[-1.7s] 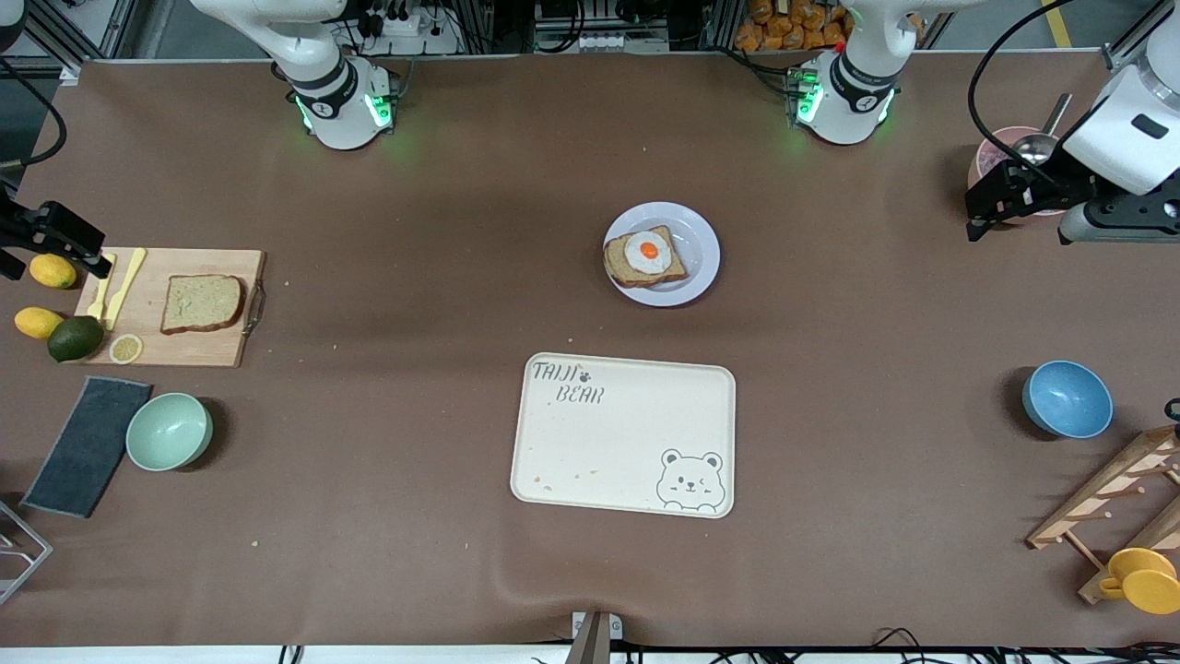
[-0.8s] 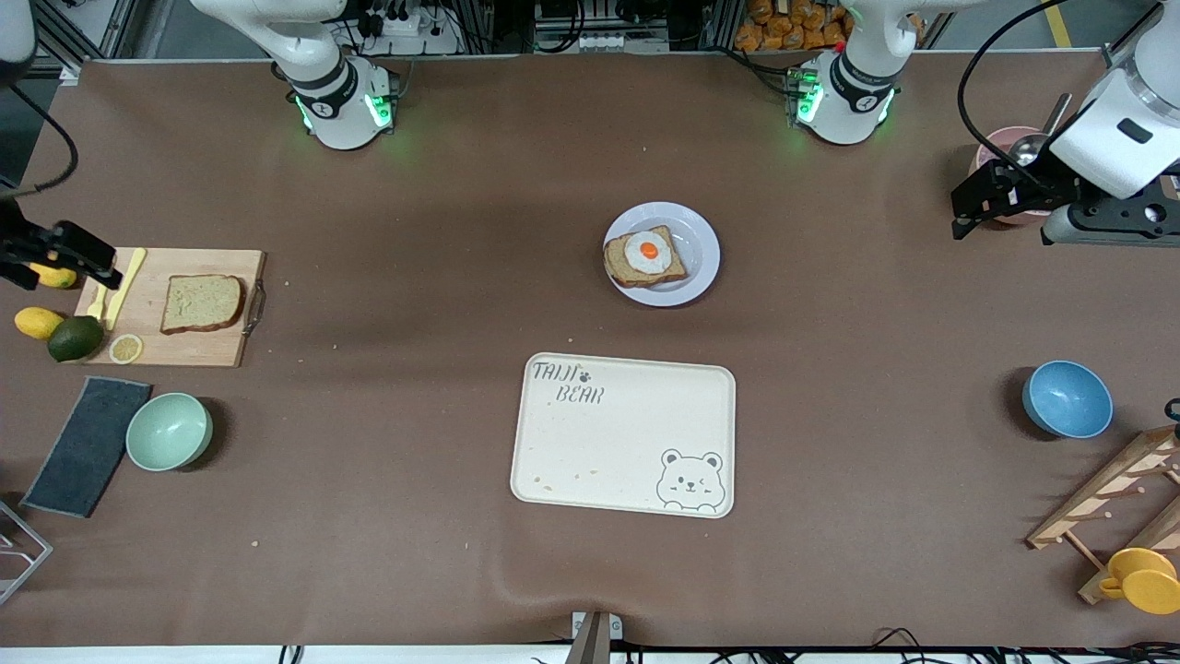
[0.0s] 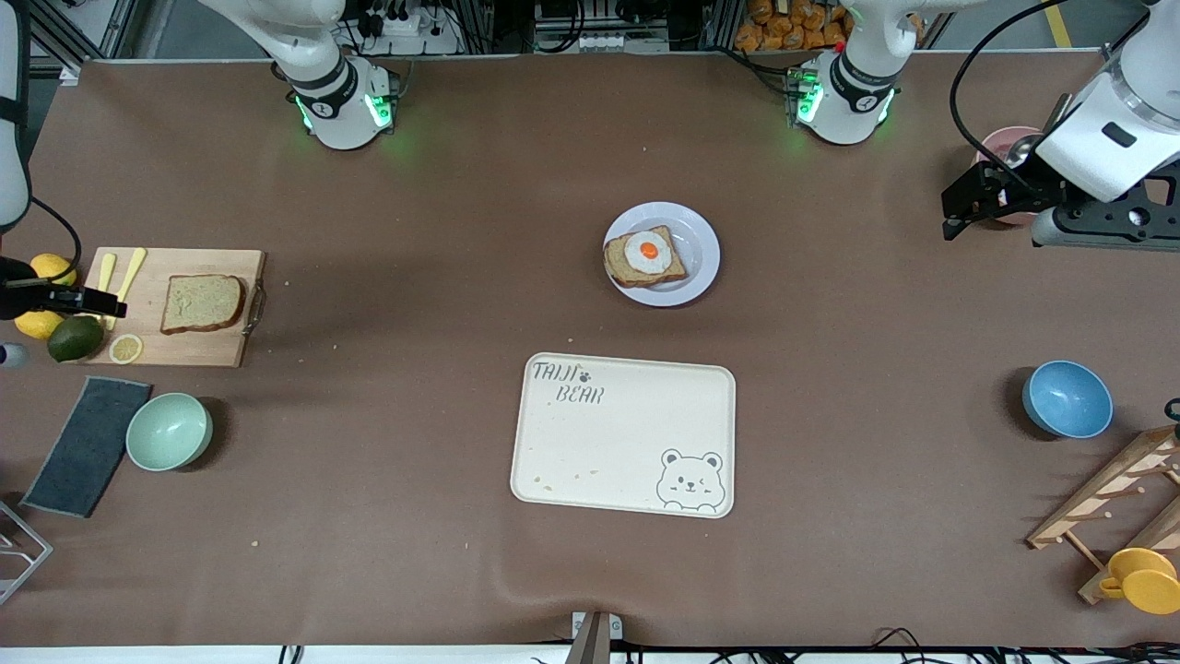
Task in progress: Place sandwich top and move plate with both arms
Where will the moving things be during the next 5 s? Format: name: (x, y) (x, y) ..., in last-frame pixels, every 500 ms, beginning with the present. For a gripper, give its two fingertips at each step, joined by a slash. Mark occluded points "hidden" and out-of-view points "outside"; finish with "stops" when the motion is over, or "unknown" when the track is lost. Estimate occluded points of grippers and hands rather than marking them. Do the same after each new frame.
plain bread slice: (203, 303) (203, 303) (203, 303) (203, 303) (205, 303) (216, 301) (230, 278) (260, 256) (377, 253) (508, 244) (594, 240)
robot's right gripper: (74, 308)/(121, 311) (80, 310)/(128, 304) (117, 320)/(153, 305) (140, 318)/(167, 305) (169, 314)/(181, 309) (182, 310)/(186, 308) (187, 294)/(189, 293) (215, 268)/(218, 266) (343, 266)/(347, 265) (477, 247)/(481, 247) (563, 239)/(567, 238)

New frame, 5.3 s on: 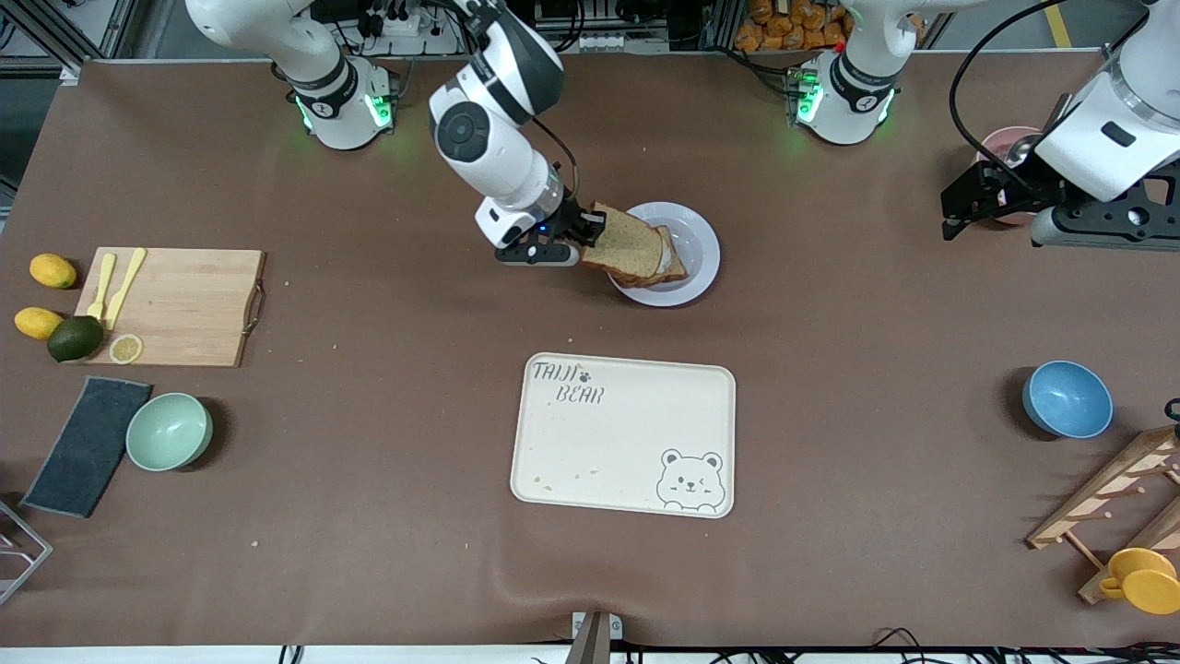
plain bread slice: (623, 243) (644, 251) stops
robot's left gripper: (949, 234)/(1029, 240) (949, 234)/(1029, 240) (949, 234)/(1029, 240) (949, 234)/(1029, 240) (949, 234)/(1030, 240) (935, 231)/(1016, 238) (905, 240)/(981, 250) (861, 230)/(927, 240) (771, 235)/(818, 243) (736, 232)/(768, 244) (735, 245)/(761, 259)
robot's right gripper: (587, 241)/(591, 241) (615, 245)/(619, 245) (611, 248)/(630, 249) (559, 237)/(606, 247) (430, 245)/(481, 259) (330, 260)/(379, 277) (231, 282)/(280, 294) (151, 309)/(206, 308) (134, 285)/(194, 280) (122, 289)/(183, 285) (80, 278)/(151, 274)

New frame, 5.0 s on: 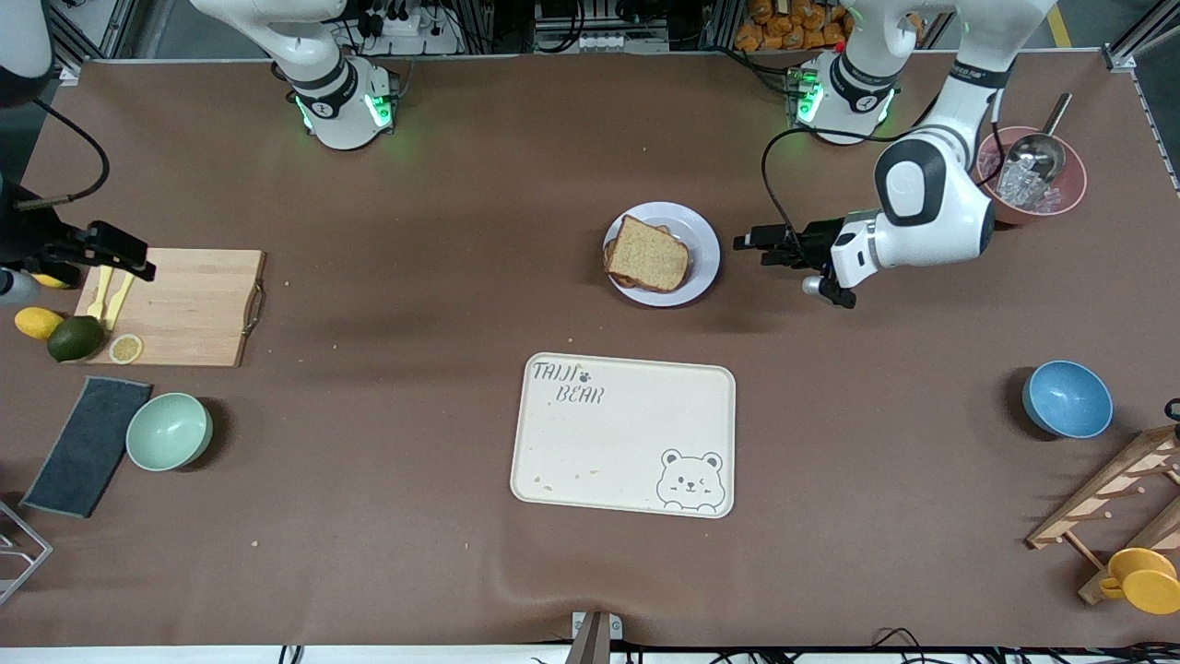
plain bread slice: (649, 255) (649, 255) (648, 255) (649, 260) (652, 274) (647, 311) (633, 386) (614, 428) (597, 444) (594, 450) (596, 454)
round white plate: (662, 255) (662, 255) (661, 255) (660, 258) (660, 266) (651, 298) (634, 365) (614, 405) (598, 421) stops
bread slice with fried egg: (645, 256) (645, 256) (644, 256) (643, 260) (642, 269) (632, 303) (617, 374) (599, 416) (585, 432) stops
robot's left gripper: (735, 245)/(761, 259) (706, 253)/(728, 267) (696, 253)/(717, 268) (689, 255)/(696, 260) (693, 267)/(695, 269) (683, 291)/(685, 293) (676, 357)/(678, 357) (630, 395)/(632, 395) (630, 404)/(632, 403) (632, 416)/(648, 410) (698, 450)/(725, 445)
robot's right gripper: (81, 278)/(151, 275) (69, 269)/(142, 265) (47, 279)/(125, 274) (48, 273)/(126, 269) (34, 271)/(113, 267) (18, 269)/(98, 267) (15, 267)/(94, 266) stops

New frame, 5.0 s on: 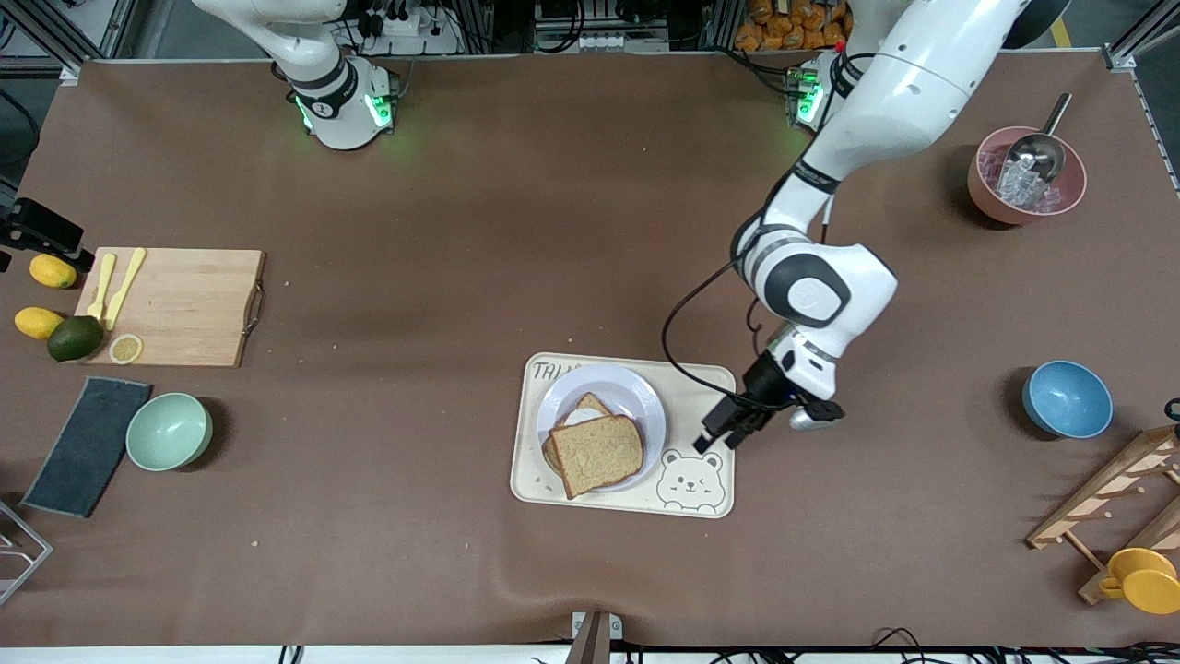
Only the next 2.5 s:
robot's left gripper: (697, 450)/(724, 445) (824, 471)/(865, 472) (880, 447)/(924, 463) (929, 395)/(983, 407) (949, 281)/(1024, 290) (942, 232)/(1019, 235)

